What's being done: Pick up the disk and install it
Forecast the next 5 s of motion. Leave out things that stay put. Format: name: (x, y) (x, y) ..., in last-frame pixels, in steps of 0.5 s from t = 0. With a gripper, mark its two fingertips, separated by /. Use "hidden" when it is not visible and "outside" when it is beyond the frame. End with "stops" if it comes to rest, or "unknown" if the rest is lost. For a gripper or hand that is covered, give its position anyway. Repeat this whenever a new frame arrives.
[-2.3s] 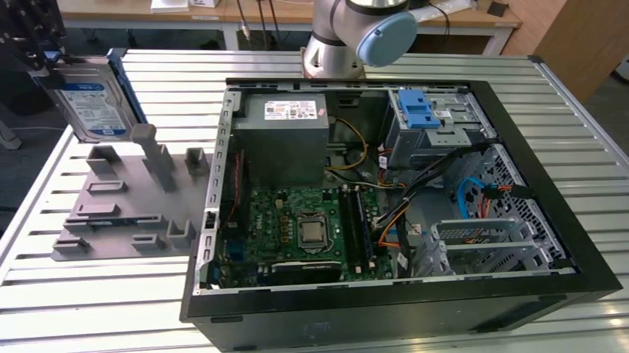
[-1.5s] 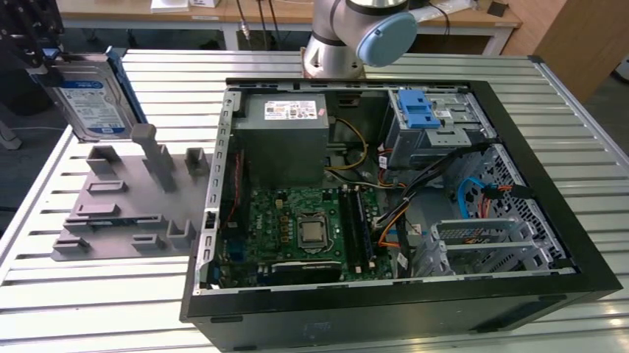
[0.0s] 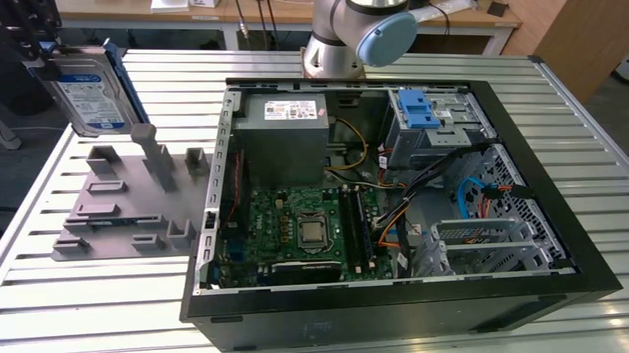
hard disk in blue caddy: (92, 91) (92, 91) (92, 90) (89, 86) (86, 83) (84, 79) (81, 75) (78, 71) (76, 67) (73, 62) (71, 58)
gripper: (65, 73)/(57, 85) (65, 73)/(57, 85) (64, 71)/(56, 83) (62, 69)/(54, 80) (60, 64)/(51, 76) (57, 60)/(48, 72) (54, 56)/(45, 67) (51, 51)/(42, 63) (48, 46)/(39, 57) (45, 42)/(36, 53) (43, 38)/(33, 49)

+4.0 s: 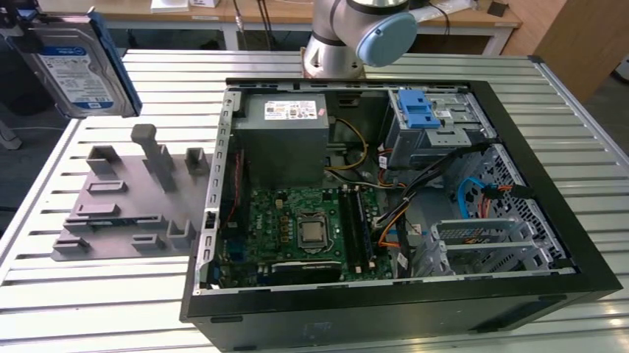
hard disk in blue caddy: (76, 67) (73, 62) (71, 58) (68, 54) (65, 49) (60, 39) (54, 29) (49, 19) (44, 19) (40, 24) (35, 28)
gripper: (48, 46)/(39, 57) (45, 42)/(36, 53) (43, 38)/(33, 49) (40, 33)/(30, 45) (36, 28)/(26, 39) (30, 19)/(20, 30) (23, 7)/(12, 18) outside/(4, 6) outside outside (1, 4)/outside

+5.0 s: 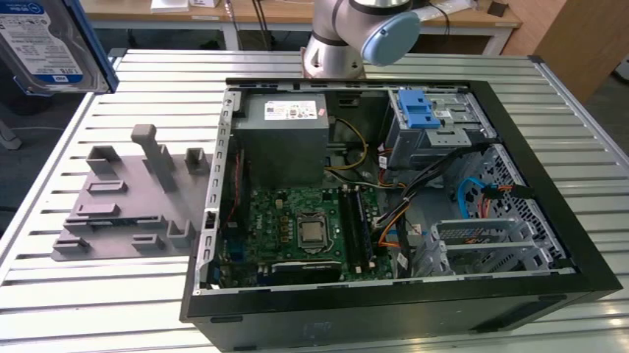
hard disk in blue caddy: (35, 28) (41, 29) (47, 30) (53, 31) (56, 33) (60, 34) (63, 36) (66, 36) (68, 36) (71, 36) (75, 36)
gripper: (1, 4)/outside (8, 5)/outside (18, 5)/(5, 17) (21, 6)/(8, 18) (19, 9)/(6, 21) (22, 11)/(9, 23) (29, 11)/(16, 23) (33, 11)/(20, 23) (35, 11)/(22, 24) (39, 11)/(27, 24) (44, 11)/(32, 24)

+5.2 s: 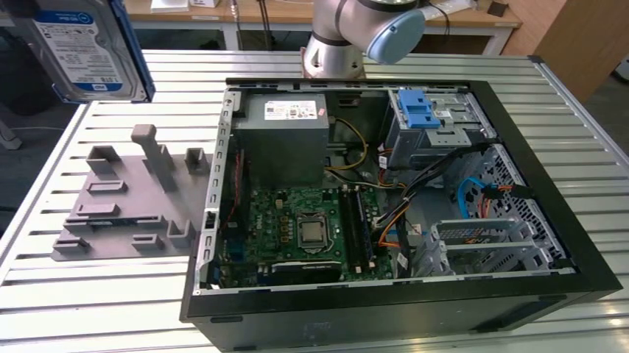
hard disk in blue caddy: (77, 36) (80, 36) (83, 36) (85, 37) (88, 37) (92, 37) (95, 37) (99, 37) (99, 40) (97, 45) (99, 52)
gripper: (46, 11)/(34, 24) (48, 11)/(37, 24) (52, 11)/(41, 24) (55, 11)/(44, 24) (57, 11)/(46, 24) (59, 11)/(48, 24) (64, 11)/(53, 24) (69, 11)/(59, 24) (69, 13)/(59, 25) (64, 20)/(53, 33) (63, 25)/(51, 39)

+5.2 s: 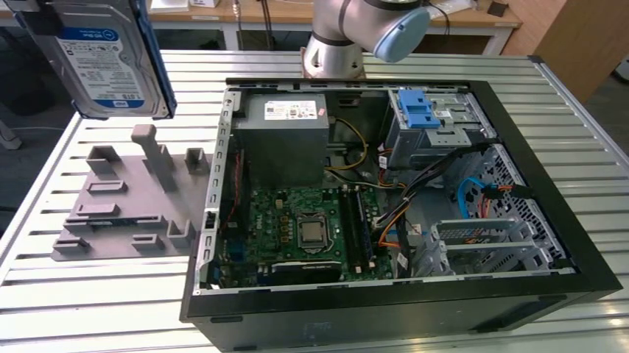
hard disk in blue caddy: (100, 55) (110, 56) (119, 58) (122, 62) (126, 67) (129, 71) (135, 75) (153, 76) (170, 78) (188, 79) (205, 81)
gripper: (66, 26)/(55, 40) (78, 28)/(67, 41) (89, 29)/(79, 43) (99, 29)/(89, 44) (101, 32)/(92, 46) (98, 38)/(88, 53) (100, 44)/(90, 59) (119, 46)/(110, 61) (142, 47)/(135, 63) (162, 48)/(155, 64) (173, 50)/(167, 66)

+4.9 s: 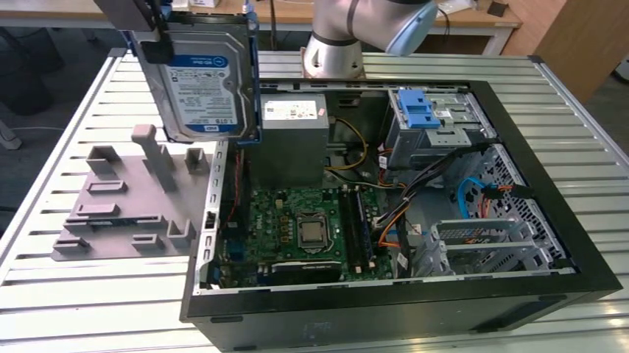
hard disk in blue caddy: (201, 80) (218, 81) (235, 82) (249, 83) (260, 83) (271, 83) (283, 85) (296, 86) (308, 88) (319, 89) (330, 90)
gripper: (170, 50)/(164, 66) (189, 51)/(184, 67) (207, 52)/(203, 67) (218, 52)/(215, 68) (228, 53)/(225, 69) (239, 54)/(237, 69) (250, 55)/(249, 70) (264, 56)/(263, 72) (276, 58)/(276, 74) (290, 59)/(291, 75) (302, 60)/(303, 76)

